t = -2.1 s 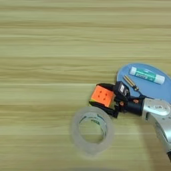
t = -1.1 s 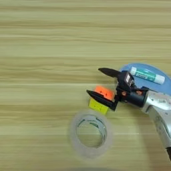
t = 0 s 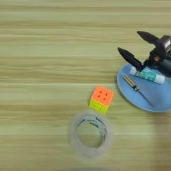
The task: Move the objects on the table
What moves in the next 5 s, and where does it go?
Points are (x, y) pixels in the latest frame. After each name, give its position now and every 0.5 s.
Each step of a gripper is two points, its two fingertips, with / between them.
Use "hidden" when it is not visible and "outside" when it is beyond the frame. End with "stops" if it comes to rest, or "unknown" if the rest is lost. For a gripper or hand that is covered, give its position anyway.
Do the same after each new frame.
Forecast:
black robot gripper: (137, 32)/(118, 48) (144, 40)/(125, 54) (149, 50)/(132, 63) (146, 57)/(132, 73) (143, 65)/(131, 82) (142, 70)/(131, 89) (141, 73)/(132, 93) (141, 77)/(132, 97) (140, 82)/(134, 97) (140, 87)/(137, 96) (142, 88)/(140, 92)

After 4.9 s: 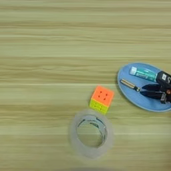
yellow and black screwdriver: (139, 90) (140, 89) (141, 88) (139, 90) (134, 84) (130, 79) (133, 90) (136, 102) (138, 113) (139, 122) (137, 127)
black robot gripper: (142, 88)/(140, 92) (142, 88)/(141, 92) (143, 88)/(141, 91) (141, 90)/(140, 92) (136, 84)/(135, 86) (133, 79)/(131, 81) (136, 91)/(134, 93) (138, 102)/(137, 105) (141, 113)/(140, 117) (142, 121)/(141, 125) (138, 126)/(138, 130)

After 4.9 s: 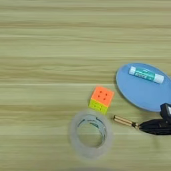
yellow and black screwdriver: (138, 126) (131, 130) (127, 125) (124, 122) stops
black robot gripper: (140, 125)/(139, 129) (133, 129)/(133, 133) (131, 124)/(131, 132) (128, 117)/(129, 131) (126, 108)/(126, 129) (125, 95)/(122, 122) (127, 78)/(121, 102) (135, 64)/(122, 83) (144, 60)/(128, 74) (145, 65)/(129, 78) (146, 69)/(131, 82)

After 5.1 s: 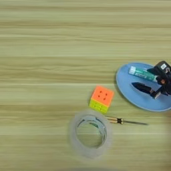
green and white glue stick: (146, 75) (146, 77) (145, 79) (143, 81) (141, 83) (139, 77) (137, 76) (136, 76) (133, 85) (134, 95) (135, 102)
black robot gripper: (147, 70)/(131, 83) (152, 72)/(136, 85) (148, 74)/(134, 86) (146, 77)/(135, 87) (144, 80)/(135, 88) (141, 75)/(133, 82) (139, 73)/(131, 81) (138, 72)/(131, 81) (135, 81)/(128, 91) (134, 89)/(129, 101) (134, 97)/(130, 109)

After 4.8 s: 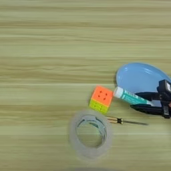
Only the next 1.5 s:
green and white glue stick: (135, 100) (134, 107) (134, 111) (135, 113)
black robot gripper: (135, 94)/(130, 106) (133, 101)/(130, 113) (133, 105)/(130, 117) (134, 107)/(130, 119)

